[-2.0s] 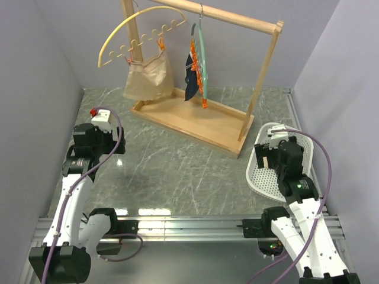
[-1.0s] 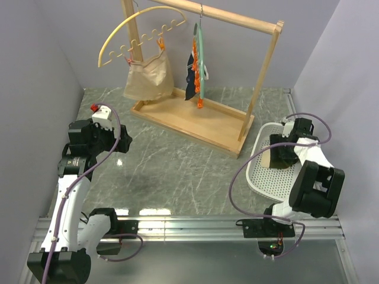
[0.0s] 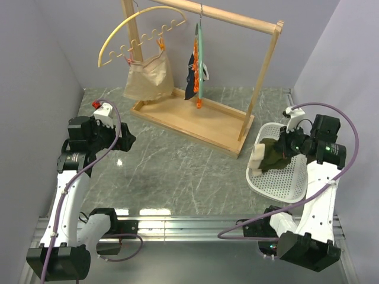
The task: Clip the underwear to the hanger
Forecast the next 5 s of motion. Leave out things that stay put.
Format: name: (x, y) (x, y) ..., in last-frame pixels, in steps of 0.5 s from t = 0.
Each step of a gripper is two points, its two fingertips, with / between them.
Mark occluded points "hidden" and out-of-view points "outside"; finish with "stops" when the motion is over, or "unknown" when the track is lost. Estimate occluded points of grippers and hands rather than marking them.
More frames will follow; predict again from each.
olive green underwear: (269, 156) (240, 155) (219, 152) (190, 165) (185, 169) (185, 168) (185, 169) (185, 169) (191, 180) (192, 181) (190, 171)
robot's left gripper: (116, 132)/(135, 137) (122, 127)/(140, 130) (121, 126)/(136, 124) (125, 135)/(138, 132) (134, 155)/(145, 151) (149, 164)/(158, 160) (148, 161)/(159, 156) (147, 162)/(158, 157) (155, 170)/(165, 167) (167, 179)/(174, 178) (167, 163)/(167, 163)
robot's right gripper: (275, 146)/(275, 146) (240, 138)/(240, 138) (212, 144)/(212, 144) (175, 155)/(182, 152) (177, 159)/(183, 154) (188, 159)/(198, 153) (181, 169)/(188, 164) (194, 163)/(194, 163) (213, 188)/(213, 188) (214, 190)/(214, 190) (211, 189)/(211, 189)

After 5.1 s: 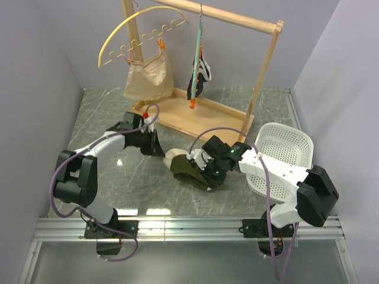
olive green underwear: (190, 170) (192, 175) (194, 178) (192, 176) (178, 173) (178, 173) (176, 170) (176, 163) (175, 170) (172, 180) (174, 179)
robot's left gripper: (165, 156)/(165, 156) (148, 157)/(148, 157) (155, 170)/(167, 171) (163, 166)/(163, 166) (148, 167)/(150, 168) (142, 166)/(148, 166) (147, 161)/(147, 161) (142, 144)/(142, 144) (139, 155)/(139, 155) (147, 159)/(148, 160) (148, 131)/(159, 139)
robot's right gripper: (211, 187)/(211, 187) (198, 203)/(198, 202) (205, 180)/(213, 173) (214, 169)/(223, 165) (204, 160)/(213, 159) (195, 158)/(205, 158) (193, 156)/(193, 156) (207, 143)/(207, 143) (210, 167)/(210, 167) (206, 168)/(209, 168) (211, 141)/(217, 139)

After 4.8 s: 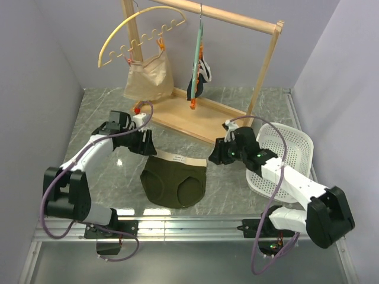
robot's left gripper: (148, 150)/(156, 153) (161, 117)/(172, 129) (171, 102)/(184, 113) (163, 92)/(174, 99) (173, 83)/(182, 93) (176, 80)/(185, 90) (177, 78)/(185, 88) (177, 76)/(185, 86) (177, 75)/(186, 85) (182, 72)/(190, 86) (178, 78)/(188, 91)
robot's right gripper: (209, 158)/(215, 157) (214, 125)/(221, 121) (215, 101)/(227, 97) (211, 78)/(222, 74) (200, 81)/(209, 73) (197, 78)/(204, 69) (192, 75)/(198, 65) (189, 77)/(194, 67) (189, 72)/(193, 65) (187, 73)/(190, 68) (189, 68)/(189, 68)

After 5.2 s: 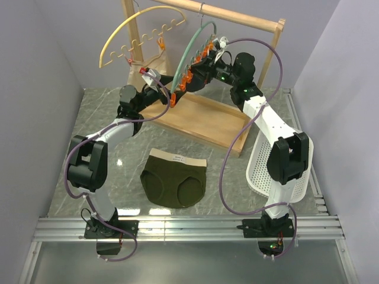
green hanger with orange clips: (193, 57) (191, 56) (191, 55) (190, 54) (190, 55) (191, 55) (191, 54) (189, 54) (188, 54) stops
navy underwear: (198, 73) (205, 79) (205, 79) (206, 80) (207, 79) (207, 78) (207, 79) (206, 78) stops
robot's left gripper: (175, 78)/(186, 90) (179, 75)/(188, 86) (186, 74)/(191, 81) (188, 74)/(190, 77) (188, 74)/(190, 76) (188, 74)/(190, 76) (188, 74)/(190, 76) (187, 74)/(189, 76) stops
robot's right gripper: (188, 68)/(188, 68) (187, 68)/(187, 68) (187, 66)/(187, 66) (187, 67)/(187, 66) (194, 63)/(199, 61) (193, 63)/(200, 62) (188, 66)/(195, 66) (186, 66)/(194, 66) (183, 66)/(191, 66) (182, 65)/(190, 66) (181, 65)/(188, 65)

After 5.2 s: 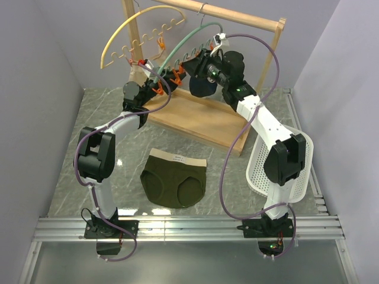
green hanger with orange clips: (187, 52) (184, 53) (183, 53) (184, 52) (185, 53) (185, 55) (181, 54) (178, 55) (179, 57) (185, 57) (184, 57)
navy underwear: (203, 76) (197, 75) (201, 78) (202, 78) (202, 78) (199, 76) (199, 80) (197, 81) (192, 75) (190, 72) (194, 75)
wooden rack: (201, 81) (201, 81) (201, 81) (201, 81) (201, 81) (201, 81) (201, 81) (197, 81) (187, 81) (180, 80) (178, 79)
yellow hanger: (142, 35) (142, 35) (142, 35) (142, 35) (142, 35) (142, 35) (142, 35) (138, 38) (128, 46) (120, 51) (119, 51)
beige underwear: (150, 77) (150, 77) (150, 77) (150, 77) (150, 77) (150, 77) (150, 77) (148, 78) (139, 81) (129, 80) (128, 76)
robot's left gripper: (185, 72)/(186, 74) (185, 73)/(189, 78) (185, 72)/(187, 74) (185, 72)/(187, 74) (186, 72)/(188, 74) (177, 74)/(184, 83) (172, 71)/(180, 81) (173, 81)/(179, 87) (167, 84)/(175, 90) (171, 77)/(179, 88) (173, 76)/(176, 80)

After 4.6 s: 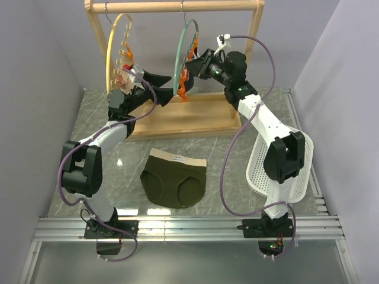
beige underwear: (127, 80) (128, 75) (129, 71) (129, 69) (133, 66) (133, 67) (133, 67) (133, 67) (131, 69) stops
robot's left gripper: (171, 78)/(179, 88) (173, 77)/(176, 80) (175, 76)/(177, 79) (180, 77)/(182, 82) (182, 77)/(185, 81) (181, 76)/(185, 79) (183, 75)/(184, 76) (184, 76)/(184, 76) (180, 73)/(184, 77) (178, 70)/(183, 75) (183, 73)/(184, 74)

